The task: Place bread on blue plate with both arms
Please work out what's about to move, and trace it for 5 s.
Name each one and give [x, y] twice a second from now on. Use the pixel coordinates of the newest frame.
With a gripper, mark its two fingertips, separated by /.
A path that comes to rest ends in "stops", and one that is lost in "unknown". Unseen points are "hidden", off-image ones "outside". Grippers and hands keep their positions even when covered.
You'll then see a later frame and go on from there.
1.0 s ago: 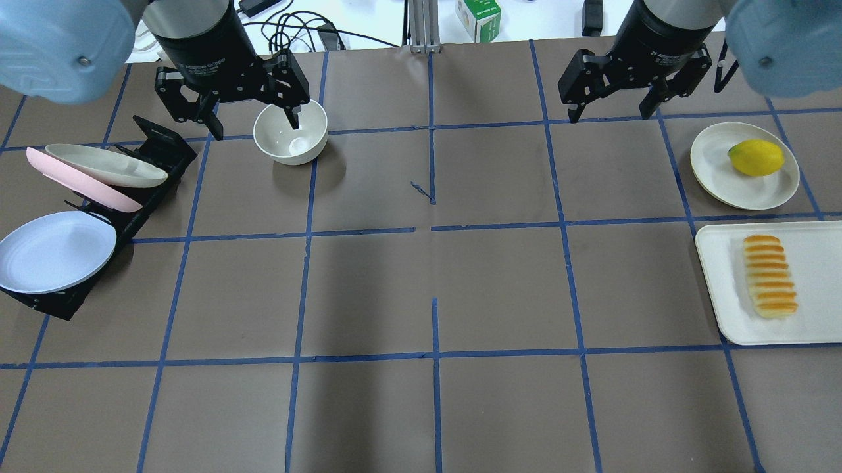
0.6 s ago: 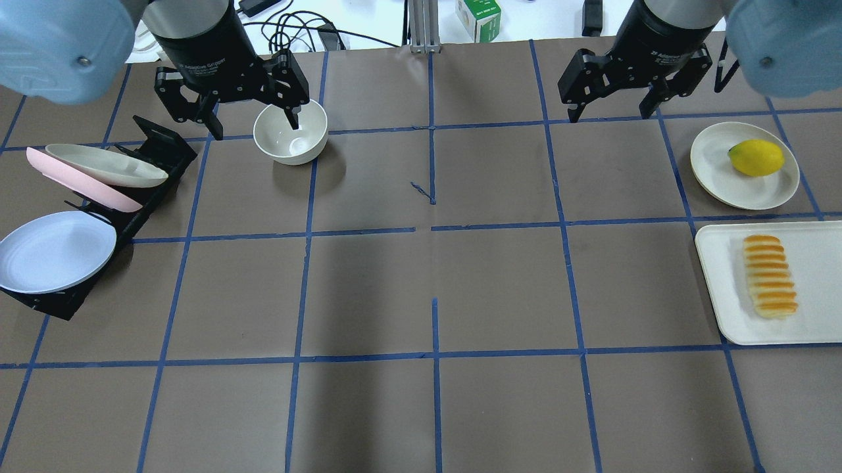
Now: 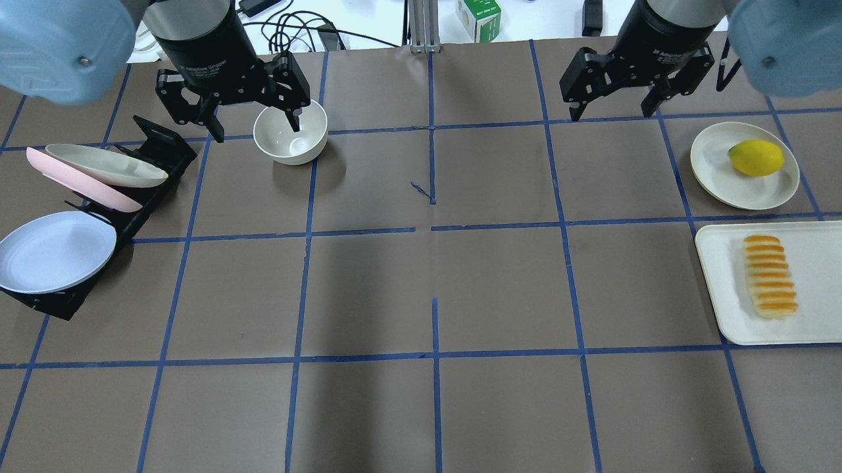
ridged golden bread: [770, 276] [770, 276] [770, 276] [770, 276] [770, 276] [770, 276] [770, 276] [770, 276] [771, 274] [775, 269] [781, 260]
robot's left gripper: [226, 141]/[294, 130] [228, 143]/[295, 133] [206, 143]/[273, 129] [105, 152]/[174, 128] outside/[27, 152] outside outside/[10, 259] outside/[20, 265] outside/[21, 270] outside/[19, 274] [6, 281]/[6, 281]
robot's right gripper: [575, 116]/[641, 113] [575, 116]/[641, 113] [581, 124]/[646, 118] [646, 160]/[709, 151] [733, 203]/[792, 196] [764, 253]/[814, 248] [753, 267]/[801, 265] [746, 272]/[791, 271] [751, 273]/[786, 272] [766, 265]/[776, 264] [772, 254]/[782, 253]

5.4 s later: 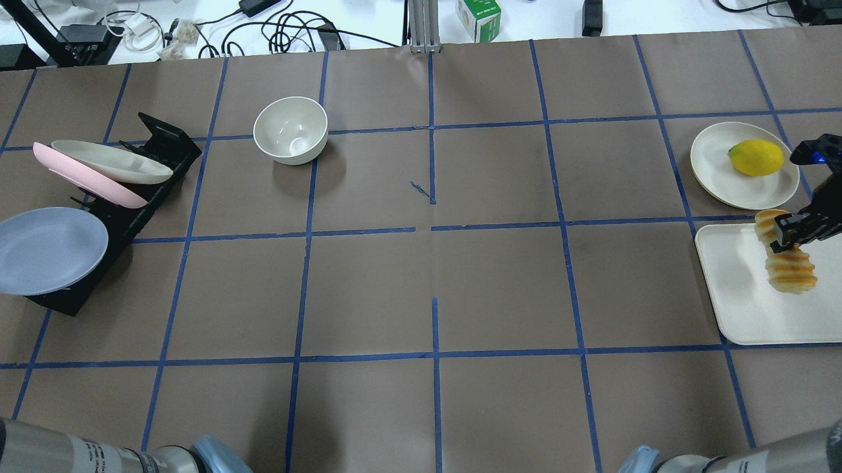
blue plate: [46, 250] [22, 224] [7, 196] [156, 129] [334, 116] [412, 182] [429, 217] stops
ridged golden bread: [785, 252] [785, 238] [783, 223] [768, 197] [751, 175] [712, 167] [657, 170] [561, 176] [456, 213] [434, 218] [421, 220]
robot's left gripper: outside outside outside [83, 138]/[83, 138] [282, 146]/[282, 146] [369, 212]/[369, 212] [384, 235]/[384, 235] [329, 205]/[367, 197] [262, 162]/[326, 155] [234, 155]/[304, 146] [228, 153]/[296, 141]
robot's right gripper: [777, 250]/[783, 250] [779, 243]/[786, 242] [775, 221]/[781, 220] [758, 197]/[765, 196] [742, 173]/[749, 172] [705, 161]/[712, 161] [651, 166]/[657, 166] [556, 165]/[563, 165] [452, 197]/[458, 197] [421, 221]/[427, 221] [412, 199]/[449, 202]

